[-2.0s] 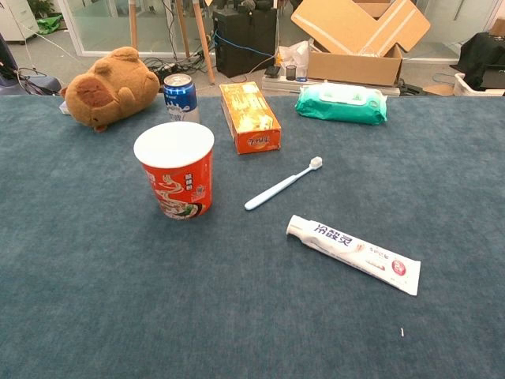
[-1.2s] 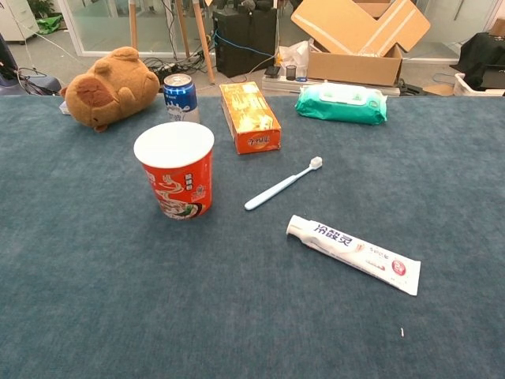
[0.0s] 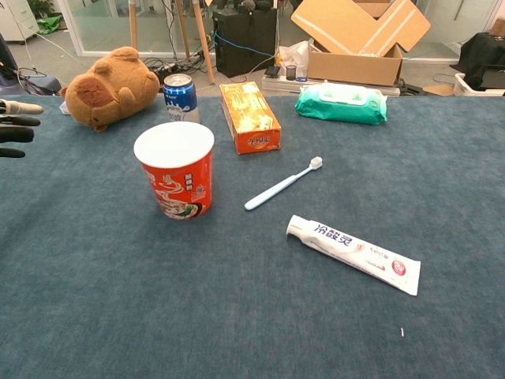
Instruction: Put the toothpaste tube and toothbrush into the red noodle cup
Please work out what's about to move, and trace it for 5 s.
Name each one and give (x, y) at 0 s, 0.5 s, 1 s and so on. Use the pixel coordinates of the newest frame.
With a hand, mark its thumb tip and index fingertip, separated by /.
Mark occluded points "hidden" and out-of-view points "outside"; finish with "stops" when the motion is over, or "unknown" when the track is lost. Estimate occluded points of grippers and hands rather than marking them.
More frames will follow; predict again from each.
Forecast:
red noodle cup: (176, 170) (176, 170) (176, 170) (176, 170) (176, 170) (177, 170) (184, 172) (198, 180) (214, 190) (229, 198) (232, 201)
left robot hand: (32, 135)/(42, 110) (73, 137)/(74, 119) (103, 134)/(102, 124) (117, 141)/(120, 132) (134, 143)/(136, 137) (149, 147)/(144, 141) (162, 151)/(150, 144) (174, 161)/(162, 151) (187, 173)/(175, 162) (196, 184)/(189, 170) (188, 185)/(186, 168)

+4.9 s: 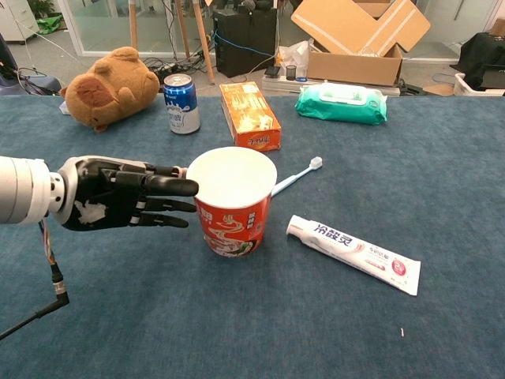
white toothpaste tube: (354, 252) (354, 252) (354, 252) (354, 252) (354, 252) (354, 252) (354, 252) (354, 252) (367, 245) (383, 234) (389, 226)
left robot hand: (197, 188)/(192, 173) (152, 173)/(164, 148) (55, 160)/(73, 104) outside outside outside outside outside outside outside outside
right robot hand: outside outside outside (488, 183)/(469, 116) (407, 203)/(402, 119) (364, 225)/(359, 137) (344, 244)/(337, 156) (328, 254)/(320, 169) (342, 252)/(335, 169) (372, 243)/(364, 161) (402, 233)/(397, 153)

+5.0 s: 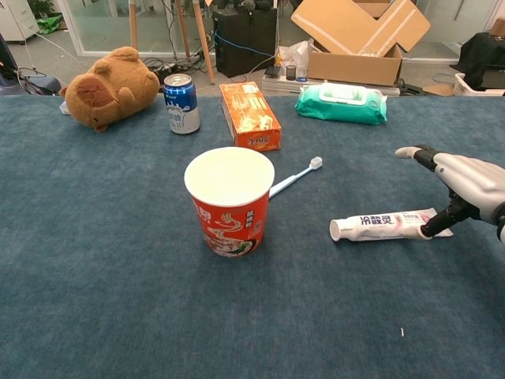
white toothpaste tube: (389, 226) (389, 226) (389, 226) (389, 226) (389, 226) (389, 226) (389, 226) (389, 226) (388, 224) (392, 219) (398, 206)
right robot hand: (402, 233)/(397, 153) (391, 223)/(377, 154) (377, 218)/(358, 172) (377, 230)/(356, 193) (370, 233)/(350, 201) (367, 237)/(347, 208) (361, 239)/(345, 217) (363, 238)/(348, 221) (363, 235)/(350, 220) (369, 224)/(356, 205) (384, 205)/(372, 182)

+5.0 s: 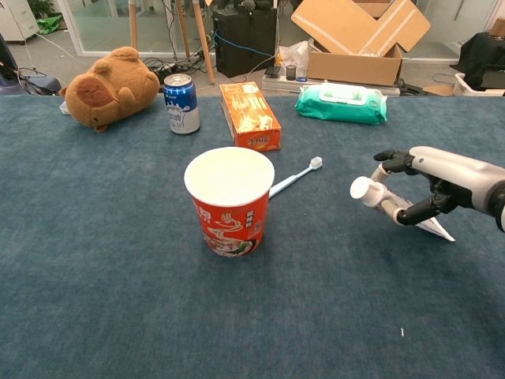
white toothpaste tube: (398, 206) (402, 189) (400, 167) (382, 109) (334, 54) (263, 29) (210, 57) (195, 92) (187, 125) (190, 147) (197, 165)
right robot hand: (384, 205)/(372, 182) (398, 179)/(389, 154) (407, 151)/(397, 124) (393, 90)/(382, 63) (348, 15)/(337, 10) outside (219, 12)/(210, 6) (199, 61)/(191, 36) (190, 97)/(183, 72) (192, 121)/(186, 94) (200, 139)/(193, 114)

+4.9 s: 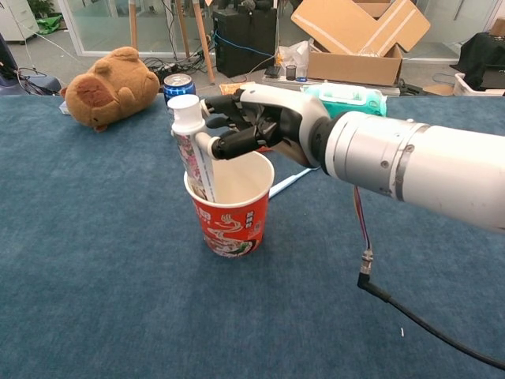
white toothpaste tube: (196, 164) (200, 170) (204, 171) (211, 171) (217, 175) (222, 169) (230, 172) (239, 167) (245, 166) (240, 175) (232, 180)
right robot hand: (199, 138)/(192, 113) (203, 144)/(197, 120) (209, 145)/(202, 121) (217, 146)/(209, 122) (224, 153)/(217, 128) (230, 147)/(224, 122) (237, 151)/(232, 126) (247, 144)/(241, 119) (251, 143)/(245, 118) (245, 155)/(238, 128) (239, 161)/(229, 134)

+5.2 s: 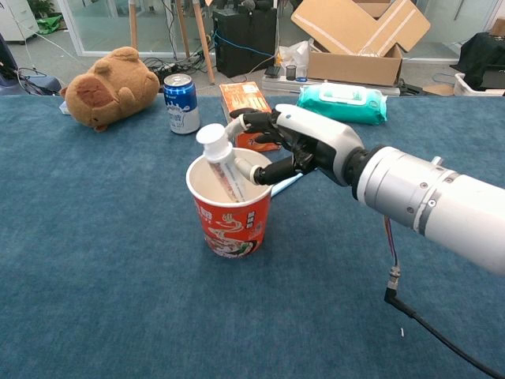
red noodle cup: (232, 201) (208, 201) (215, 200) (229, 201) stops
white toothpaste tube: (228, 181) (183, 212) (194, 204) (206, 195) stops
right robot hand: (238, 162)/(225, 135) (232, 170)/(215, 126) (245, 168)/(228, 129) (260, 175)/(244, 135) (267, 168)/(252, 124) (285, 137)/(267, 94) (331, 112)/(311, 86) (337, 137)/(317, 118) (318, 159)/(297, 145) (304, 169)/(283, 155) (296, 186)/(275, 164)

